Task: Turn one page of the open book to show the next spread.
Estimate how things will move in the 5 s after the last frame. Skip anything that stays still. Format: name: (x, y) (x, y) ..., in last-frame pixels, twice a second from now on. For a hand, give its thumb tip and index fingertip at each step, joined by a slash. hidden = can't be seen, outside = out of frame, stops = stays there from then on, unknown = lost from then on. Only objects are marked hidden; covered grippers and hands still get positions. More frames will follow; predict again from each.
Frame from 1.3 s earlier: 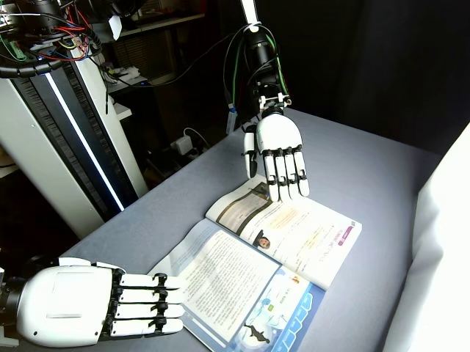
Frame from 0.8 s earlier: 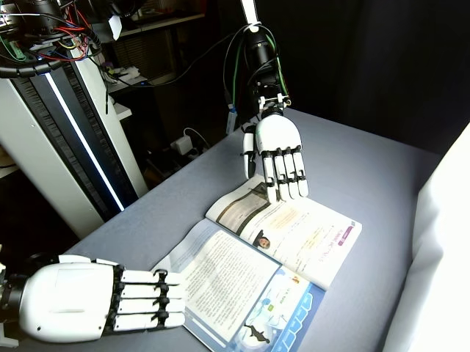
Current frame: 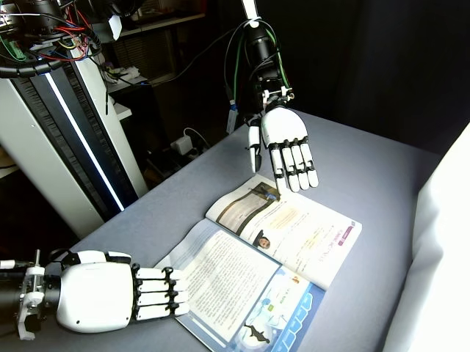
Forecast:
printed book page: (237, 290) (245, 284) (258, 270) (273, 250) (284, 228) (281, 221) (281, 221) (283, 217) (282, 225) stops
left white robot hand: (130, 258)/(183, 274) (142, 259)/(193, 271) (164, 249)/(215, 259) (193, 221)/(244, 226) (221, 173)/(274, 168) (228, 134)/(282, 117) (192, 140)/(261, 122) (167, 202)/(234, 203) (148, 235)/(208, 250) (128, 257)/(183, 286) (128, 251)/(181, 280)
right white robot hand: (255, 172)/(283, 194) (260, 168)/(287, 188) (262, 165)/(289, 183) (262, 164)/(291, 180) (260, 164)/(292, 179) (261, 164)/(292, 179) (261, 164)/(291, 180) (263, 161)/(292, 176) (272, 149)/(302, 159) (267, 150)/(301, 156) (262, 157)/(302, 160)

